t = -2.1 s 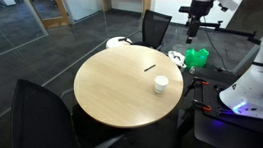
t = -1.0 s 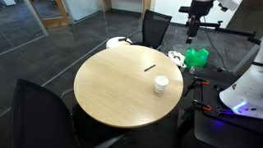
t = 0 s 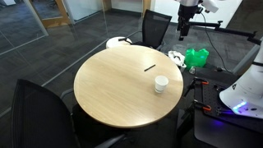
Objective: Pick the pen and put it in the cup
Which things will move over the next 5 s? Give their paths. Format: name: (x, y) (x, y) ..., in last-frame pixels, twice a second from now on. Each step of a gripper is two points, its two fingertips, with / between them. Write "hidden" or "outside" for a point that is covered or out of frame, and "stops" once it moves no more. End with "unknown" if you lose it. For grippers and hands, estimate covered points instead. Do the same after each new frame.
gripper: (178, 31)/(180, 40) (169, 33)/(173, 41) (168, 33)/(173, 41) (161, 36)/(166, 45) (157, 42)/(163, 49) (154, 47)/(160, 53) (152, 52)/(158, 58) (151, 52)/(157, 58) (152, 57)/(158, 63) (150, 60)/(156, 65) (147, 62)/(153, 67)

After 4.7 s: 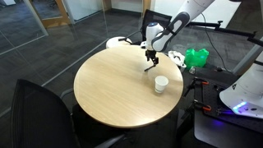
black pen: (150, 68) (150, 68) (150, 68) (150, 68) (149, 66) (148, 65) (147, 65) (146, 66) (146, 67) (145, 67) (142, 65)
gripper: (148, 61)/(154, 66) (146, 63)/(153, 68) (146, 64)/(152, 69) (146, 66)/(151, 70) (147, 67)/(149, 68) (147, 67)/(148, 68) (147, 63)/(148, 64) (146, 63)/(147, 64) (144, 68)/(145, 69) (143, 68)/(144, 69) (140, 65)/(142, 66)

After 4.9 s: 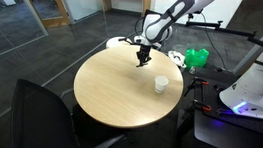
black pen: (142, 65) (141, 65) (143, 65) (148, 65) (153, 67) (157, 70) (158, 72) (159, 73) (160, 74) (161, 76) (162, 76)
gripper: (140, 65)/(142, 66) (140, 65)/(141, 66) (141, 66)/(142, 66) (147, 66)/(149, 66) (152, 69)/(154, 69) (156, 71)/(158, 71) (157, 72)/(159, 72) (157, 73)/(159, 73) (158, 75)/(160, 75) (161, 76)/(163, 76) (164, 75)/(166, 74)

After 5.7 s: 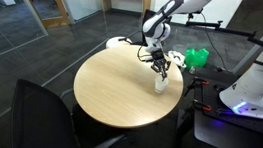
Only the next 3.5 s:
black pen: (164, 78) (163, 78) (161, 79) (160, 80) (160, 84) stops
gripper: (164, 78)/(166, 78) (163, 80)/(165, 79) (161, 79)/(163, 79) (160, 80)/(161, 80) (156, 80)/(163, 79) (151, 78)/(164, 76) (149, 73)/(162, 72) (150, 68)/(163, 67)

